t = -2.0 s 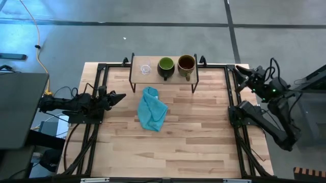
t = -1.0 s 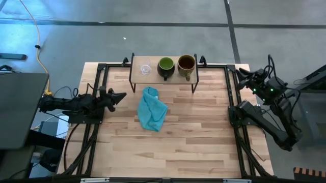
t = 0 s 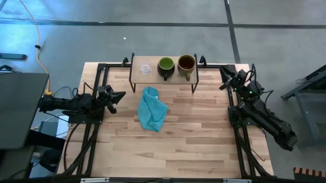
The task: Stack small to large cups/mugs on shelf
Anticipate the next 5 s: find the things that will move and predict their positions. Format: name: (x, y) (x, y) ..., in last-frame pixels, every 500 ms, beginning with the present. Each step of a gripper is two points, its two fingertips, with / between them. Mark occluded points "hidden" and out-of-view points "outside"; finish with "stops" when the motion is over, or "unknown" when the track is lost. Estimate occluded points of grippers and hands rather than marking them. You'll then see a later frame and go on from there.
robot's left gripper: (126, 93)/(126, 93) (126, 93)/(126, 93) (126, 93)/(126, 93) (126, 93)/(126, 93) (126, 93)/(126, 93) (126, 93)/(126, 93) (126, 94)/(126, 94) (126, 94)/(126, 94) (127, 94)/(127, 94) (126, 94)/(126, 94) (122, 98)/(122, 98)
robot's right gripper: (220, 68)/(222, 67) (217, 71)/(219, 70) (211, 78)/(212, 76) (207, 83)/(208, 81) (203, 93)/(204, 91) (204, 96)/(204, 93) (208, 92)/(209, 89) (211, 93)/(212, 90) (210, 93)/(211, 90) (213, 101)/(212, 97) (213, 101)/(213, 97)

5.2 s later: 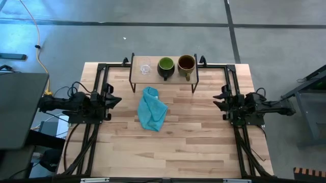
robot's left gripper: (121, 99)/(121, 99) (119, 98)/(119, 98) (116, 98)/(116, 98) (124, 102)/(124, 102) (127, 104)/(127, 104) stops
robot's right gripper: (214, 101)/(213, 97) (214, 101)/(213, 97) (214, 100)/(214, 96) (208, 104)/(208, 100) (205, 105)/(205, 101) stops

